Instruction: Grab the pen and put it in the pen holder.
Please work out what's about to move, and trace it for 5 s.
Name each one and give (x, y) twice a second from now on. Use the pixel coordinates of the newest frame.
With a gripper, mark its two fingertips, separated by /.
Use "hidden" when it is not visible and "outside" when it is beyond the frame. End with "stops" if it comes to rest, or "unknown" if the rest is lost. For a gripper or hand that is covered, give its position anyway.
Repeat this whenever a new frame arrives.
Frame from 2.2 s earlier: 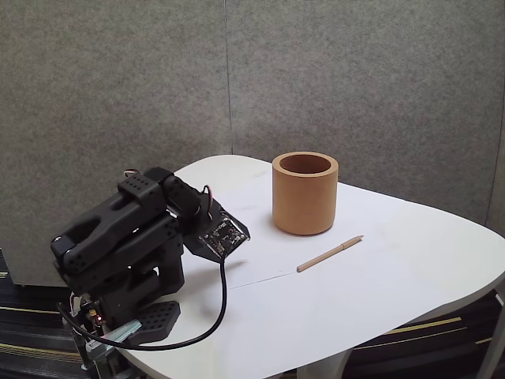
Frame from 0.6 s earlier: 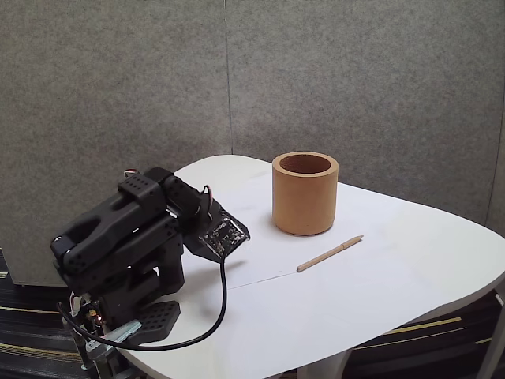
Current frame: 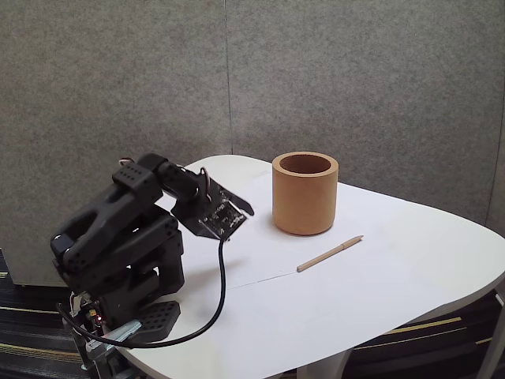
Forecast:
tan wooden pen: (330, 253) (330, 253) (330, 253) (330, 253) (330, 253) (330, 253) (328, 252) (330, 250) (346, 225) (348, 142) (340, 107)
gripper: (230, 240)/(250, 242) (274, 153)/(292, 156) (323, 177)/(331, 190) (315, 240)/(317, 254) (322, 249)/(325, 263) (309, 262)/(311, 275) (312, 263)/(312, 263) (312, 263)/(312, 264) (338, 242)/(338, 242) (344, 149)/(344, 149) (331, 130)/(331, 130)

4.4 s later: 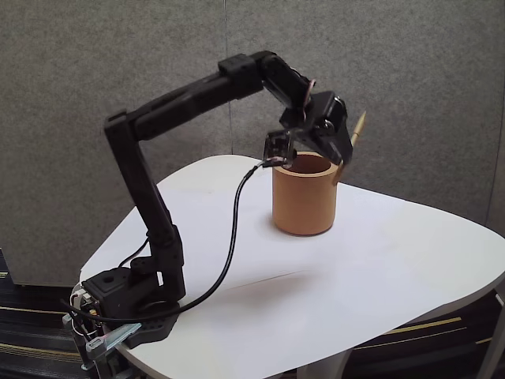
tan wooden pen: (350, 148) (341, 114) (333, 80) (326, 97) (320, 126) (310, 151) (307, 172) (311, 182) stops
gripper: (348, 166)/(348, 166) (332, 130)/(332, 130) (336, 76)/(336, 76) (317, 75)/(317, 75) (327, 115)/(327, 115) (312, 153)/(312, 153) (311, 154)/(316, 146) (316, 130)/(326, 110) (305, 58)/(312, 37) (268, 109)/(281, 90) (239, 222)/(261, 219)

